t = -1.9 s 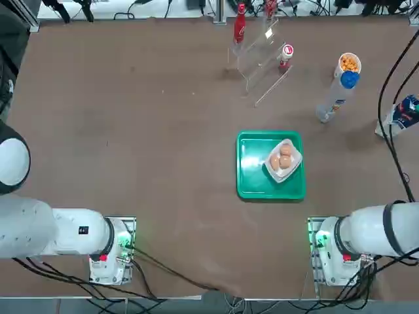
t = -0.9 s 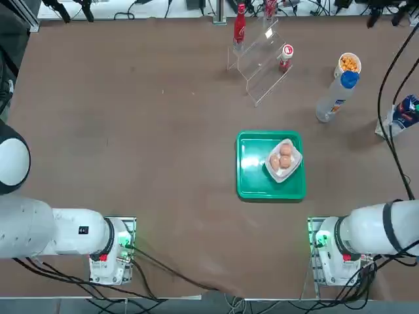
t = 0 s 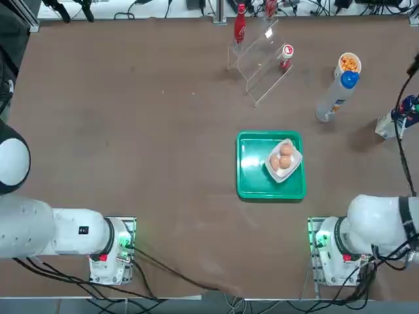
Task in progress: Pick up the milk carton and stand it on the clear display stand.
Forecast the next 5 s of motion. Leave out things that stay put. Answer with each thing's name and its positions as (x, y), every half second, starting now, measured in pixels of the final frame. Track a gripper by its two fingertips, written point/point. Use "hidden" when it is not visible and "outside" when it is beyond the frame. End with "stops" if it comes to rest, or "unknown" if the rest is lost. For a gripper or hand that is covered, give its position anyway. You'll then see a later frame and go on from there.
blue and white milk carton: (400, 117) (400, 117) (400, 117) (400, 117) (400, 116) (400, 115) (400, 114) (393, 91) (384, 62) (375, 33) (335, 23)
right gripper: (409, 74)/(418, 74) outside outside (407, 114)/(418, 122) (407, 113)/(418, 121) (407, 111)/(417, 120) (406, 109)/(415, 118) (399, 83)/(409, 93) (390, 51)/(401, 59) (381, 18)/(393, 26) (336, 7)/(348, 14)

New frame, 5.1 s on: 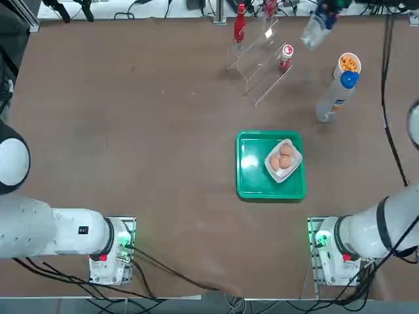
blue and white milk carton: (322, 22) (293, 22) (282, 31) (276, 34) (273, 36) (273, 37) stops
right gripper: (322, 7)/(334, 13) (290, 10)/(302, 16) (279, 20)/(290, 24) (272, 23)/(284, 27) (269, 26)/(281, 30) (268, 27)/(280, 31) (268, 29)/(279, 33) (266, 30)/(279, 33) (264, 29)/(279, 31) (261, 28)/(280, 29) (260, 24)/(280, 25)

